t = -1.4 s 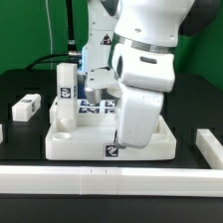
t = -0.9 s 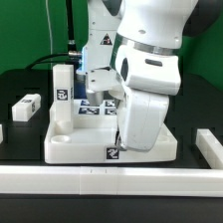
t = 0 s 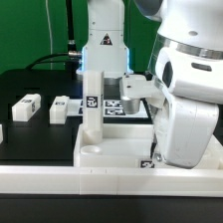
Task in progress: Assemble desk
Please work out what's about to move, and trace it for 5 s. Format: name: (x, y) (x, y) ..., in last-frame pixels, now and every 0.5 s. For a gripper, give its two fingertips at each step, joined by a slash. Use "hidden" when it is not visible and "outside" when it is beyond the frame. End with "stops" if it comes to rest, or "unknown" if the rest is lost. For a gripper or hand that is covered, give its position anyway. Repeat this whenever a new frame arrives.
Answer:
gripper: (157, 160)/(156, 157) (149, 159)/(145, 144) (114, 129)/(114, 108) (98, 121)/(102, 102) (62, 116)/(90, 104) (52, 112)/(90, 107) outside/(44, 105) (1, 109)/(45, 102) outside/(39, 100) outside/(38, 99) (7, 104)/(45, 100)

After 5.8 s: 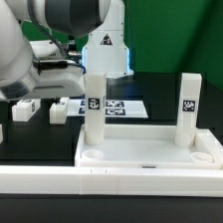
white desk top with two attached legs: (147, 149) (147, 149) (144, 148) (140, 147) (140, 147) (143, 148) (140, 147) (138, 146) stops
gripper: (17, 102)/(52, 100) (19, 105)/(53, 103) (21, 106)/(54, 104) (24, 106)/(57, 105) (23, 105)/(55, 105) (27, 105)/(59, 107) (28, 106)/(59, 108) (29, 107)/(60, 110) (29, 104)/(60, 107) (27, 103)/(57, 106) (28, 104)/(56, 107)

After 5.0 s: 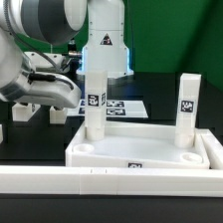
white desk top with two attached legs: (138, 146) (138, 146) (138, 146) (139, 147) (140, 147) (135, 147) (134, 146) (136, 146) (141, 147) (146, 148) (147, 151)
white desk leg: (59, 110) (59, 110) (59, 110) (59, 110) (59, 110) (59, 110) (59, 110) (56, 107) (51, 103) (46, 99) (39, 103)
gripper: (28, 104)/(56, 107) (33, 101)/(61, 104) (33, 103)/(62, 105) (36, 106)/(65, 109) (36, 108)/(65, 111) (39, 111)/(67, 114) (40, 112)/(68, 116) (48, 113)/(60, 115) (45, 113)/(58, 114) (35, 100)/(50, 101) (28, 104)/(43, 105)

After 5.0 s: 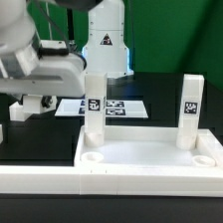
white desk leg: (39, 103) (27, 102) (18, 106) (33, 97) (55, 89) (59, 95) (89, 98) (126, 100) (158, 102) (191, 104) (201, 107)
gripper: (28, 104)/(43, 105) (15, 98)/(32, 99) (8, 97)/(25, 99) (21, 86)/(41, 87) (37, 77)/(58, 78) (50, 78)/(72, 80) (102, 75)/(125, 76) (116, 77)/(139, 78) (171, 79)/(194, 79) (180, 82)/(202, 82) (191, 85)/(213, 85)

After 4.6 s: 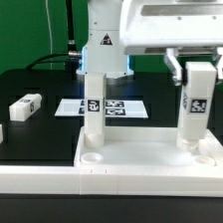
white desk leg: (197, 105) (202, 108) (207, 111) (209, 114) (210, 116) (212, 120) (212, 124) stops
gripper: (186, 83)/(208, 83) (192, 86)/(214, 86) (198, 89)/(219, 89) (202, 90)/(221, 90) (202, 92)/outside (205, 97)/outside (204, 104)/outside (205, 103)/outside (194, 103)/outside (189, 87)/outside (188, 82)/outside

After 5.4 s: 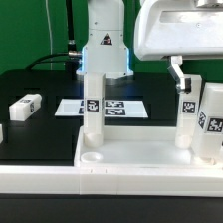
white desk leg: (213, 124) (213, 124) (213, 124) (211, 124) (210, 124) (206, 124) stops
gripper: (191, 92)/outside (194, 94)/outside (185, 102)/outside (197, 104)/outside (202, 104)/(221, 103) (199, 103)/(221, 106) (204, 103)/(221, 107) (207, 103)/(219, 108) (198, 101)/outside (192, 102)/outside (187, 107)/outside

